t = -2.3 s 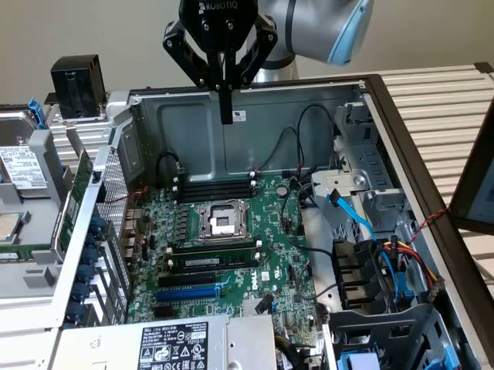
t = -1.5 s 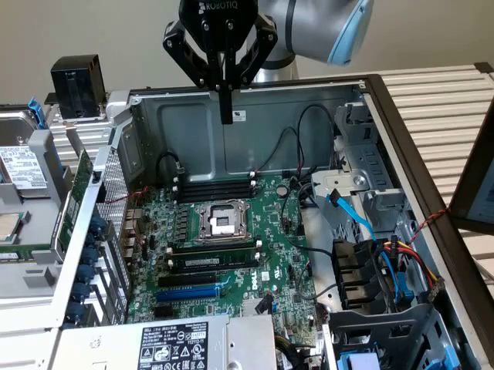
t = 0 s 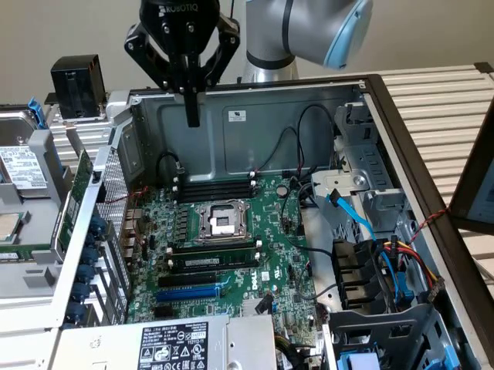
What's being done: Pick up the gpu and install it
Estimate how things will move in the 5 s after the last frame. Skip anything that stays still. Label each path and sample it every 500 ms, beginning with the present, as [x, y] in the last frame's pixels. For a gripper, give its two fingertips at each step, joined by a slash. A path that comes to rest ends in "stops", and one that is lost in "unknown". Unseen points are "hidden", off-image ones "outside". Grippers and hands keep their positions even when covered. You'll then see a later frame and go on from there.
gripper: [210, 134]/[209, 134] [188, 137]/[187, 137] [166, 139]/[165, 139] [146, 140]/[145, 140] [131, 137]/[130, 137] [112, 137]/[112, 137] [91, 138]/[91, 138] [70, 139]/[70, 139] [58, 138]/[57, 138] [55, 133]/[54, 133] [44, 130]/[44, 130]

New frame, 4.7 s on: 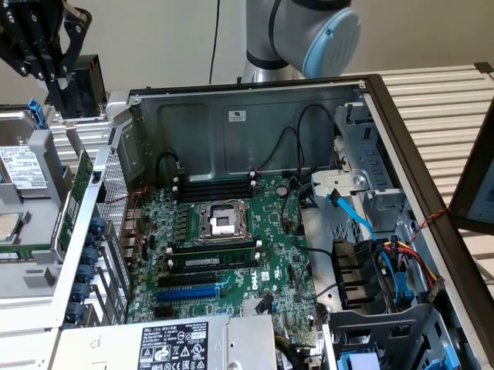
gripper: [52, 131]/[52, 131] [37, 130]/[37, 130] [26, 128]/[26, 129] [16, 127]/[16, 127] [7, 128]/[6, 128] outside outside outside stops

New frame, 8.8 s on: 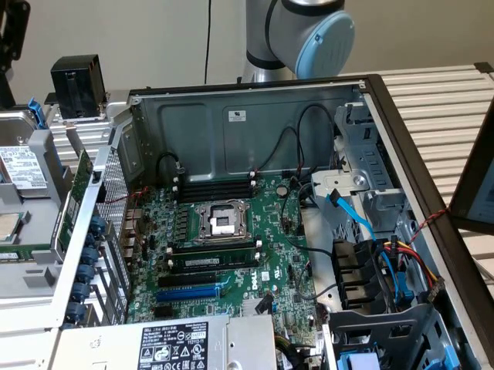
gripper: outside outside outside outside outside outside outside outside outside outside [1, 149]/[1, 149]

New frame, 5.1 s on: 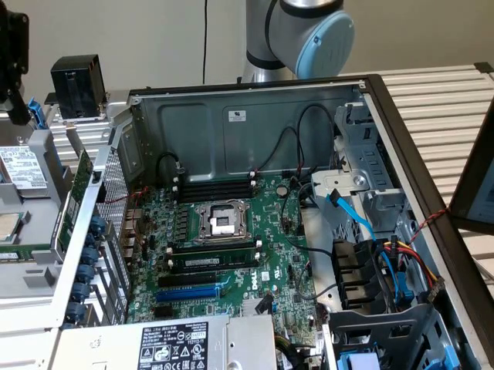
gripper: [2, 149]/[1, 150] [4, 153]/[3, 153] [5, 154]/[4, 155] [5, 156]/[5, 156] [5, 157]/[5, 158] [5, 159]/[5, 159] [6, 160]/[5, 161] [15, 158]/outside [22, 158]/outside [24, 163]/outside [27, 168]/outside

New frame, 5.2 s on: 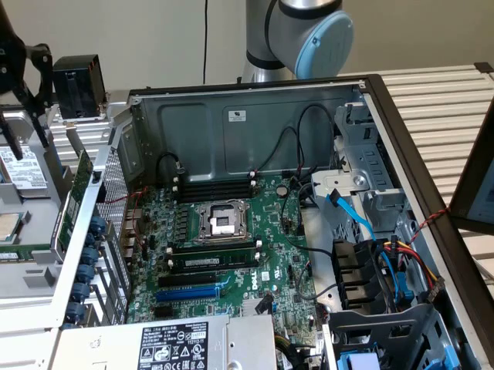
gripper: [28, 170]/outside [30, 176]/[1, 185] [32, 182]/[3, 189] [33, 186]/[5, 193] [34, 192]/[7, 197] [36, 194]/[9, 198] [39, 194]/[12, 198] [38, 198]/[12, 201] [40, 199]/[14, 203] [43, 205]/[17, 208] [45, 211]/[21, 213]

